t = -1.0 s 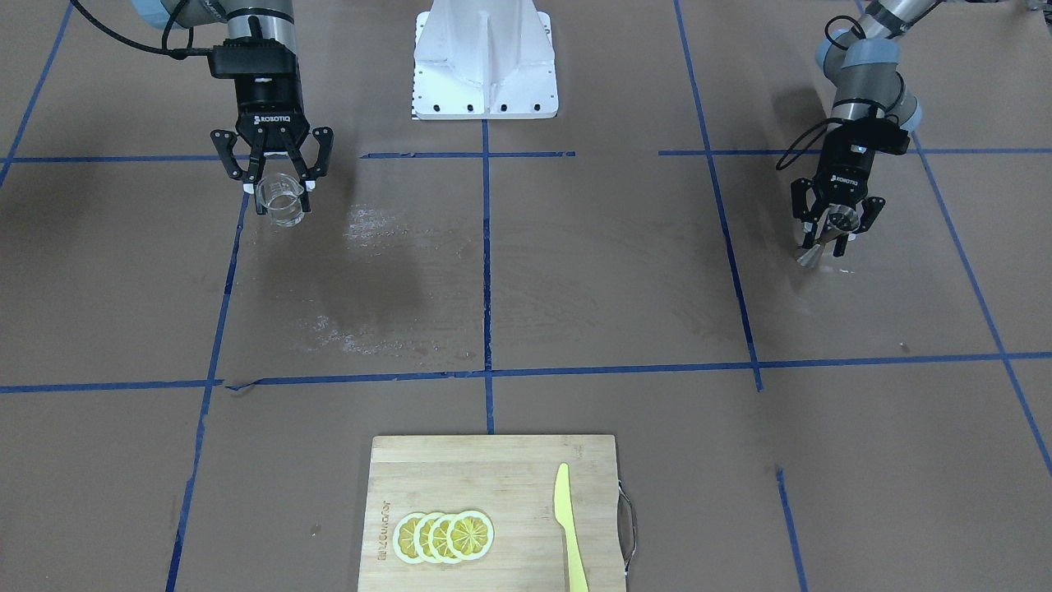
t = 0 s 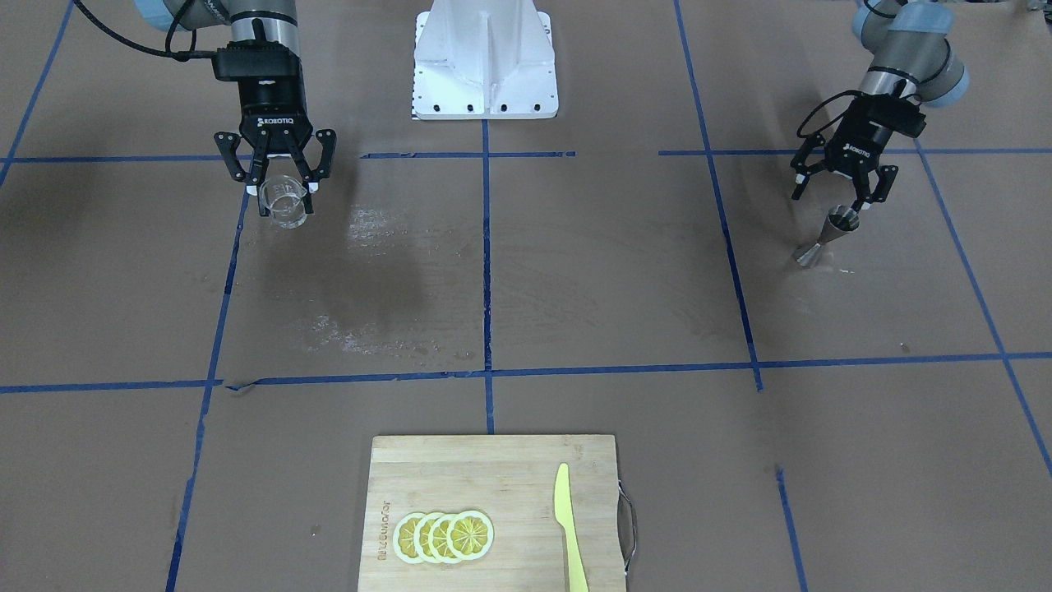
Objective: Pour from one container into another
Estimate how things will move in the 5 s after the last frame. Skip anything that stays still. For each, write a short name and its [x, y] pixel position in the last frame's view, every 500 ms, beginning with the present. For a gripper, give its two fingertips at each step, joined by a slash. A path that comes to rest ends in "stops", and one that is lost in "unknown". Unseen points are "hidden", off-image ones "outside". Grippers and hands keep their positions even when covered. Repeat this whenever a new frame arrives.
clear glass cup: [284, 202] [263, 213] [242, 225] [212, 241] [208, 245] stops
robot's left gripper: [845, 205]/[798, 181] [904, 183]/[855, 163] [1008, 231]/[946, 217] outside outside outside outside outside outside outside outside
robot's right gripper: [306, 218]/[267, 221] [299, 227]/[261, 229] [259, 244]/[223, 245] [231, 258]/[198, 260] [231, 260]/[200, 263] [229, 262]/[197, 265] [237, 257]/[189, 262] [249, 240]/[193, 249] [218, 208]/[163, 220] [170, 193]/[113, 208] [39, 207]/outside

